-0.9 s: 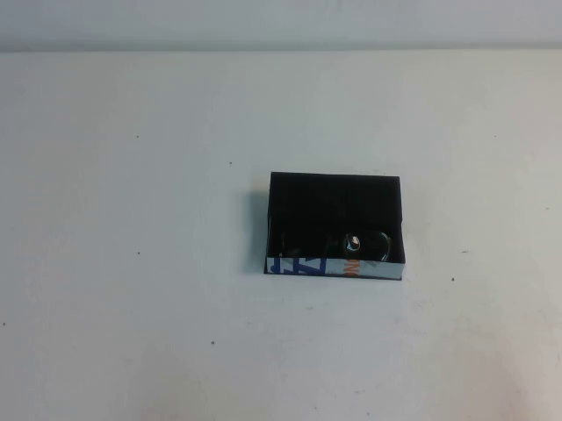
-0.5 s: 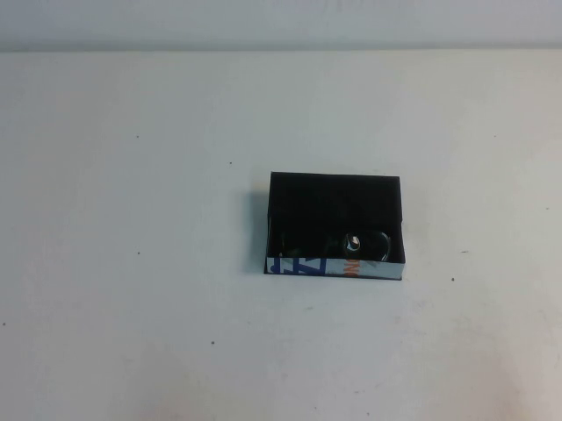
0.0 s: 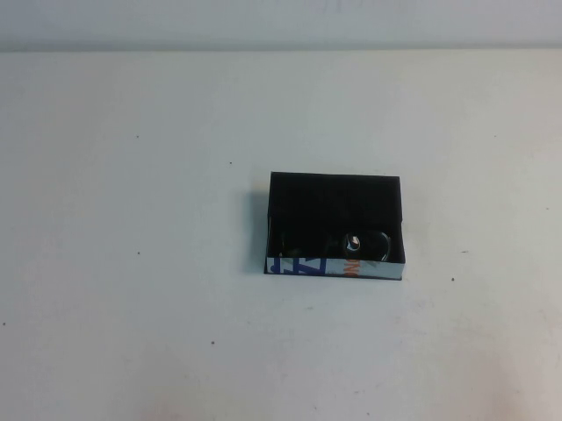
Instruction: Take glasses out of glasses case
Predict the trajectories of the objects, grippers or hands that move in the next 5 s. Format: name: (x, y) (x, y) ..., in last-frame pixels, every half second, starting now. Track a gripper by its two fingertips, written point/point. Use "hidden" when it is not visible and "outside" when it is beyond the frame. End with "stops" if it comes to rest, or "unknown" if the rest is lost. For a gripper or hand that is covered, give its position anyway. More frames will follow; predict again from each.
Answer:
black-framed glasses: (335, 246) (335, 246) (335, 246) (336, 248) (337, 253) (338, 255) (338, 257) (338, 255) (340, 240) (373, 200) (504, 273)
robot's right gripper: outside outside outside (500, 228)/(500, 228) (398, 231)/(398, 231) (344, 259)/(344, 238) (335, 257)/(336, 233) (338, 251)/(340, 229) (330, 264)/(333, 245) (363, 208)/(366, 204) (494, 267)/(501, 266)

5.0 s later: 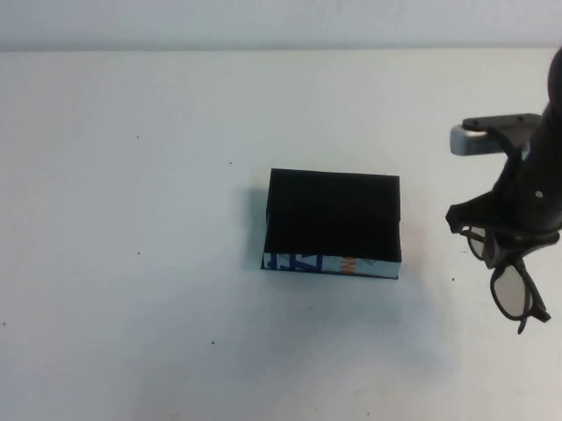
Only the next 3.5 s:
black-framed glasses: (504, 273) (510, 294) (503, 299) stops
robot's right gripper: (494, 267)/(501, 266) (508, 291)/(515, 291) (498, 298)/(513, 298) (533, 241)/outside outside outside outside outside

